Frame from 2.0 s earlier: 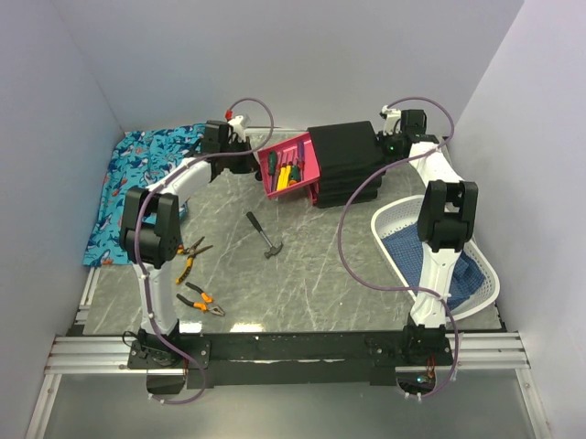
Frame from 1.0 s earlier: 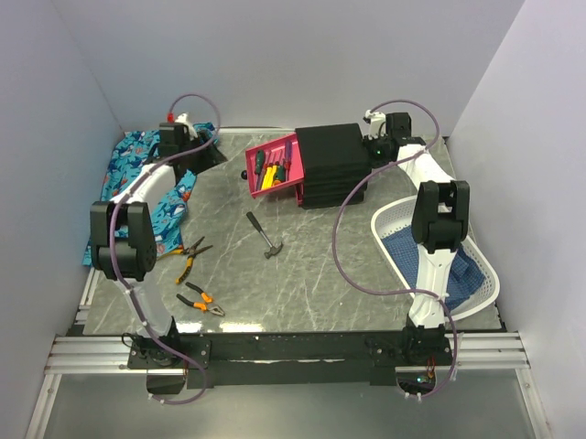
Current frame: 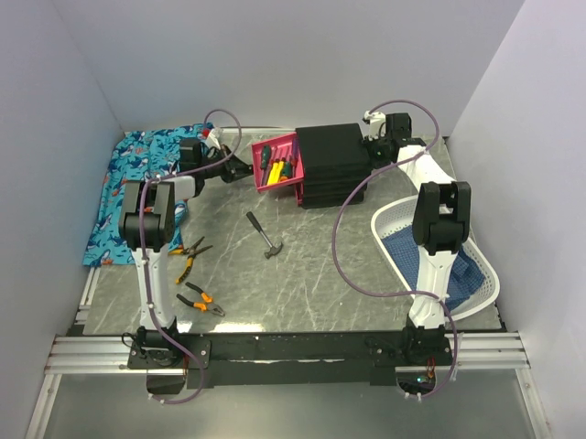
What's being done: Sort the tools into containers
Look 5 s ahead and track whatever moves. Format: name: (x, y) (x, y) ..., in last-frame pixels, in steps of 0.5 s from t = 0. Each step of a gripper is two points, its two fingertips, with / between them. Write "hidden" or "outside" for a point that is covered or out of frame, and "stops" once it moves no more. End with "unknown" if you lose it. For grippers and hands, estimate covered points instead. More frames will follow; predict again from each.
pink top drawer with screwdrivers: (282, 162) (308, 155) (317, 155) stops
pink middle drawer: (321, 167) (321, 167) (321, 167) (321, 167) (321, 167) (321, 167) (321, 167) (312, 168) (291, 171) (282, 174) (281, 174)
robot's left gripper: (257, 171)/(257, 171) (283, 161)/(283, 161) (288, 165)/(290, 164) (269, 172)/(278, 163) (288, 177)/(292, 170) (294, 175)/(296, 169) (294, 173)/(297, 169) (284, 174)/(286, 170) (255, 176)/(258, 173) (234, 185)/(252, 176) (181, 217)/(206, 226)
robot's right gripper: (367, 165)/(367, 165) (367, 165)/(367, 165) (367, 165)/(367, 165) (367, 165)/(367, 165) (368, 165)/(368, 165) (368, 164)/(368, 164) (368, 164)/(368, 164) (382, 159)/(382, 159) (390, 141)/(390, 141) (381, 141)/(381, 141) (376, 140)/(383, 136)

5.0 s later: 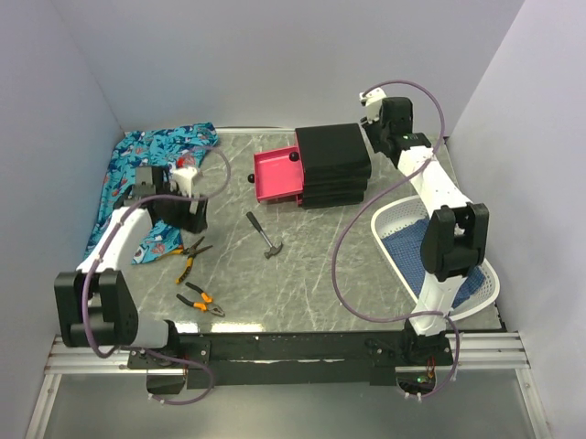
small black-handled hammer: (264, 235) (264, 235) (264, 235) (257, 224) (242, 199) (250, 157) (272, 167) (277, 174) (274, 176) stops
robot's left gripper: (181, 217)/(206, 226) (252, 217)/(254, 242) (279, 226)/(271, 244) (273, 245)/(272, 247) (260, 230)/(260, 231) (262, 140)/(262, 140) (282, 151)/(282, 151) (286, 158)/(287, 158) (278, 159)/(292, 160) (239, 136)/(239, 136) (241, 171)/(241, 171)
robot's right gripper: (376, 140)/(383, 136) (368, 150)/(383, 142) (374, 157)/(390, 150) (378, 157)/(394, 150) (379, 157)/(394, 150) (379, 158)/(395, 151) (380, 163)/(396, 156) (380, 163)/(395, 156) (380, 163)/(395, 156) (380, 162)/(395, 155) (386, 151)/(392, 149)

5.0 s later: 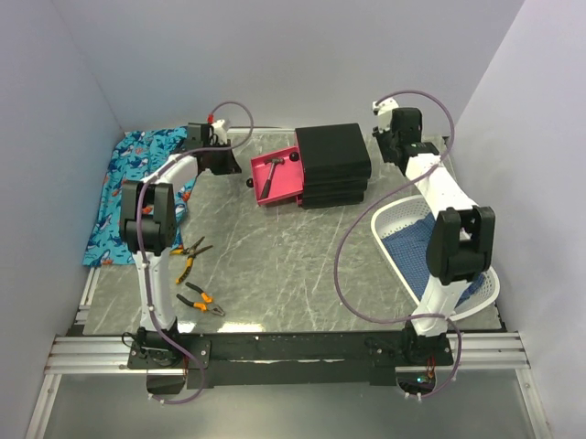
pink middle drawer: (279, 176) (303, 170) (317, 167) (321, 167) stops
pink bottom drawer: (320, 180) (320, 180) (320, 180) (320, 180) (320, 180) (320, 180) (320, 180) (320, 180) (319, 180) (316, 181) (289, 184)
small black-handled hammer: (270, 177) (293, 172) hidden hidden hidden hidden hidden hidden hidden hidden hidden
robot's left gripper: (241, 171)/(241, 171) (271, 165)/(271, 165) (293, 162)/(297, 162) (262, 168)/(276, 162) (281, 184)/(288, 176) (290, 188)/(293, 183) (272, 190)/(273, 189) (271, 188)/(278, 180) (286, 188)/(289, 182) (289, 187)/(291, 184) (247, 191)/(256, 181)
robot's right gripper: (386, 151)/(392, 149) (371, 167)/(372, 167) (371, 166)/(372, 166) (381, 158)/(383, 158) (385, 127)/(387, 126) (344, 141)/(346, 140) (343, 153)/(344, 152) (343, 153)/(344, 151) (344, 152)/(346, 151) stops

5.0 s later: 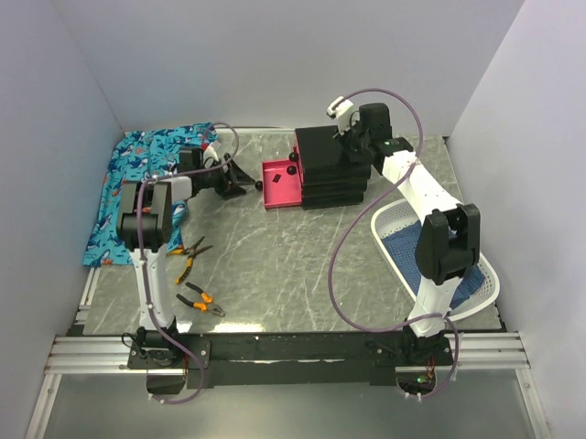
orange needle-nose pliers: (188, 257) (188, 257) (188, 257) (194, 250) (226, 211) (255, 169) (279, 171) (281, 178) (280, 184) stops
robot's left gripper: (245, 191)/(254, 182) (185, 216)/(200, 221) (173, 265)/(187, 269) (189, 266)/(194, 269) (226, 217)/(226, 217) (259, 180)/(259, 180) (284, 177)/(285, 176) (284, 185)/(284, 185) (279, 186)/(290, 180) (235, 175)/(249, 177) (188, 264)/(187, 283)
robot's right gripper: (345, 148)/(347, 147) (346, 150)/(347, 149) (346, 151)/(348, 149) (346, 151)/(348, 149) (347, 151)/(348, 149) (351, 152)/(352, 151) (356, 156)/(357, 154) stops

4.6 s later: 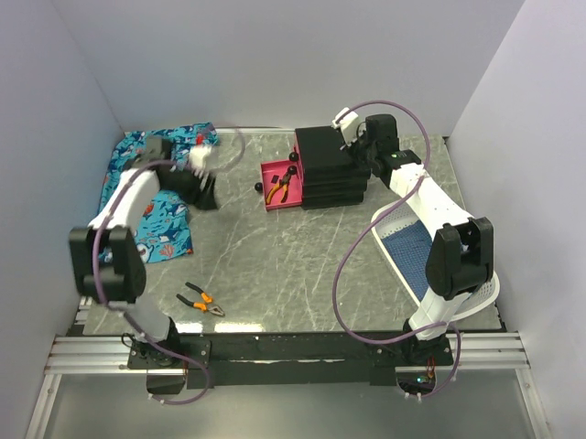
orange and black combination pliers: (201, 301) (201, 301) (201, 298) (210, 249) (244, 174) (274, 164) (277, 171) (284, 177) (285, 186) stops
robot's left gripper: (208, 200)/(220, 209) (187, 277)/(183, 295) (190, 297)/(185, 307) (197, 253)/(197, 253) (241, 173)/(241, 174) (271, 175)/(271, 175) (281, 178)/(281, 178) (285, 183)/(285, 183) (284, 197)/(293, 195) (264, 158)/(264, 158) (247, 174)/(247, 174)
robot's right gripper: (357, 156)/(359, 154) (357, 156)/(359, 154) (357, 156)/(358, 154) (356, 156)/(358, 154) (356, 156)/(358, 154) (357, 156)/(358, 155) (357, 156)/(358, 154) (358, 157)/(359, 155) (358, 157)/(359, 155) (358, 157)/(359, 155) (385, 150)/(386, 150)

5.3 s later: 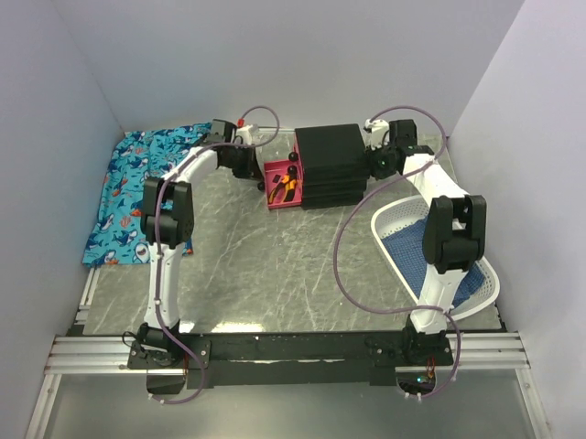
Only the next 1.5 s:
pink bottom drawer: (288, 184) (319, 181) stops
robot's left gripper: (264, 180)/(264, 180) (293, 181)/(293, 181) (270, 183)/(287, 176) (202, 188)/(226, 181)
robot's right gripper: (372, 174)/(372, 174) (366, 167)/(366, 167) (368, 172)/(385, 166) (383, 177)/(413, 171)

